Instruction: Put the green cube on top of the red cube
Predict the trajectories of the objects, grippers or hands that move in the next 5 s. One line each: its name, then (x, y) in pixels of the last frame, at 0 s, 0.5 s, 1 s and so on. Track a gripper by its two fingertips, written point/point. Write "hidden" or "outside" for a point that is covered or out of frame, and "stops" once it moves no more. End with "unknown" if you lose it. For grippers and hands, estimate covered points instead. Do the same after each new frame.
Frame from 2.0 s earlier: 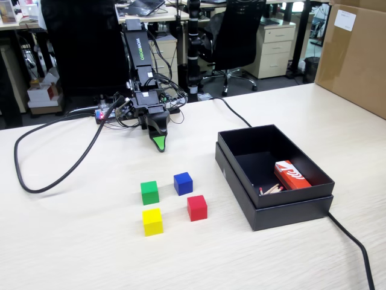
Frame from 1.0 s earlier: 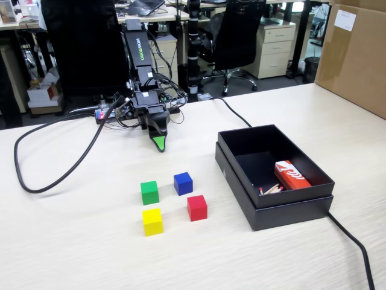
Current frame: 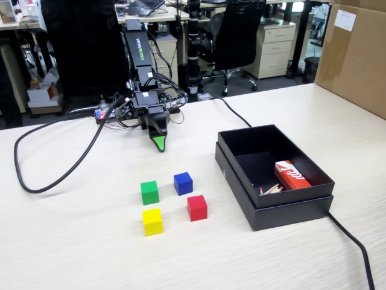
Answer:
black robot gripper: (165, 135)/(162, 151) (165, 135)/(162, 151) (165, 135)/(162, 151) (166, 134)/(163, 151) (163, 130)/(157, 134) (150, 149)/(147, 149) (146, 175)/(144, 168) (148, 193)/(146, 180) (150, 202)/(149, 187) stops

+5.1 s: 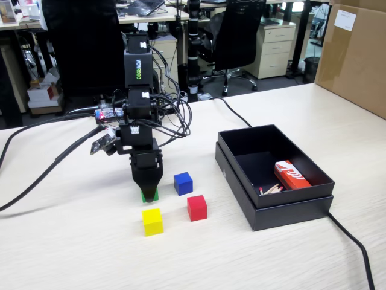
green cube: (150, 190) (152, 181) (174, 156) (199, 179) (195, 191) (196, 193) (197, 198) stops
black robot gripper: (150, 202)/(149, 189) (152, 193)/(151, 180) (175, 167)/(171, 157) (201, 190)/(196, 179) (197, 202)/(194, 189) (197, 204)/(194, 191) (203, 196)/(195, 186) (196, 154)/(188, 156) (171, 134)/(166, 138) (166, 136)/(161, 141) (164, 135)/(159, 147)

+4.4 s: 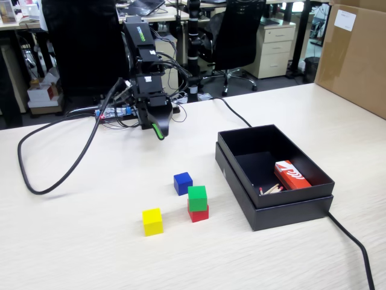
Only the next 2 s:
black robot gripper: (166, 136)/(162, 140) (164, 135)/(160, 146) (162, 135)/(157, 152) stops

